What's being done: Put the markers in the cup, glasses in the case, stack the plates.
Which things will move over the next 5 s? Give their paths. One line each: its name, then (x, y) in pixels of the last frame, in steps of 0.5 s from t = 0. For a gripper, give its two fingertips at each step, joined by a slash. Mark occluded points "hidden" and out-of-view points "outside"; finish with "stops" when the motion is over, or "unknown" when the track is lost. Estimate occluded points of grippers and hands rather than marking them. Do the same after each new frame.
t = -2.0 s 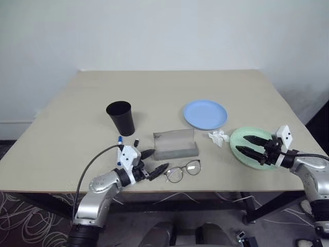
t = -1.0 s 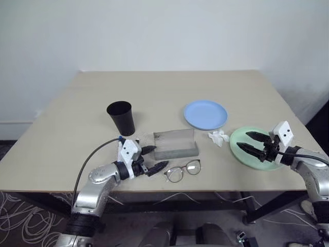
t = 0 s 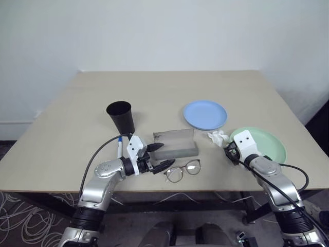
green plate: (258, 149) (257, 145) (260, 141) (238, 109) (208, 105) (202, 115) stops
crumpled white tissue: (218, 137) (218, 137) (218, 137) (218, 137) (218, 137) (218, 137) (215, 137) (215, 137) (213, 134) (208, 116) (205, 118)
right gripper: (235, 144)/(226, 150) (236, 147)/(232, 151) (238, 144)/(234, 147) (221, 120)/(219, 123) (197, 112)/(194, 116) (193, 111)/(189, 119) (209, 126)/(205, 134) (216, 131)/(207, 141) (216, 134)/(212, 138) (213, 118)/(210, 121) (210, 112)/(203, 119)

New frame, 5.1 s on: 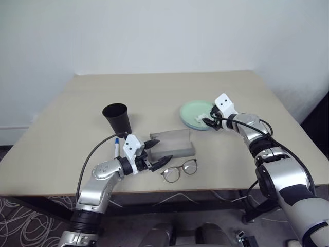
eyeglasses: (182, 171) (182, 171) (182, 171) (182, 171) (182, 171) (183, 171) (184, 172) (182, 146) (176, 138) (176, 146) (175, 146)
left gripper: (160, 140)/(173, 155) (162, 139)/(173, 155) (168, 143)/(174, 163) (174, 156)/(175, 175) (180, 161)/(180, 174) (185, 166)/(184, 172) (186, 168)/(185, 170) (184, 144)/(183, 146) (178, 136)/(177, 138) (178, 146)/(177, 148) (178, 131)/(178, 134)
right gripper: (210, 112)/(202, 119) (214, 116)/(206, 128) (217, 131)/(210, 148) (216, 136)/(208, 152) (216, 137)/(207, 152) (216, 137)/(207, 152) (215, 136)/(206, 151) (218, 134)/(208, 148) (220, 133)/(210, 148) stops

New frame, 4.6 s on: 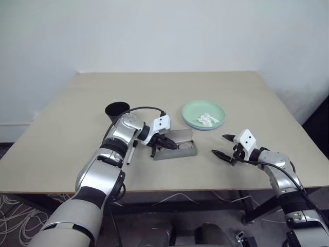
gray glasses case: (175, 145) (175, 145) (175, 145) (175, 147) (176, 150) stops
left gripper: (177, 146)/(177, 148) (178, 127)/(179, 131) (176, 116)/(176, 117) (173, 125)/(174, 127) (171, 134)/(172, 136) (162, 136)/(163, 138) (145, 141)/(152, 144) (129, 146)/(141, 149) (137, 120)/(145, 123) (138, 86)/(143, 87) (116, 68)/(124, 70)
right gripper: (222, 135)/(211, 150) (221, 135)/(210, 150) (218, 135)/(209, 150) (217, 131)/(207, 147) (215, 127)/(204, 144) (212, 126)/(202, 143) (210, 129)/(201, 145) (209, 131)/(200, 147) (209, 129)/(200, 145) stops

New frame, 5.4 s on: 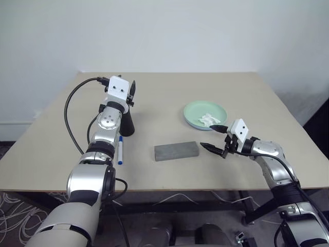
blue-capped marker: (120, 150) (120, 150) (120, 150) (120, 150) (120, 150) (119, 151) (116, 148) (111, 118) (103, 71) (122, 98) hidden
left gripper: (120, 76)/(134, 80) (115, 94)/(130, 97) (108, 116)/(123, 119) (101, 139)/(116, 140) (108, 145)/(121, 145) (113, 148)/(121, 148) (113, 146)/(118, 146) (108, 115)/(113, 115) (101, 67)/(105, 67) (114, 79)/(126, 78) (121, 67)/(137, 71)

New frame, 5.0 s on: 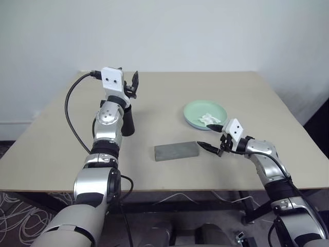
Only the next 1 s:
left gripper: (121, 67)/(137, 71) (136, 95)/(149, 100) (145, 131)/(154, 138)
right gripper: (206, 126)/(196, 142) (216, 126)/(207, 142) (226, 131)/(218, 146)

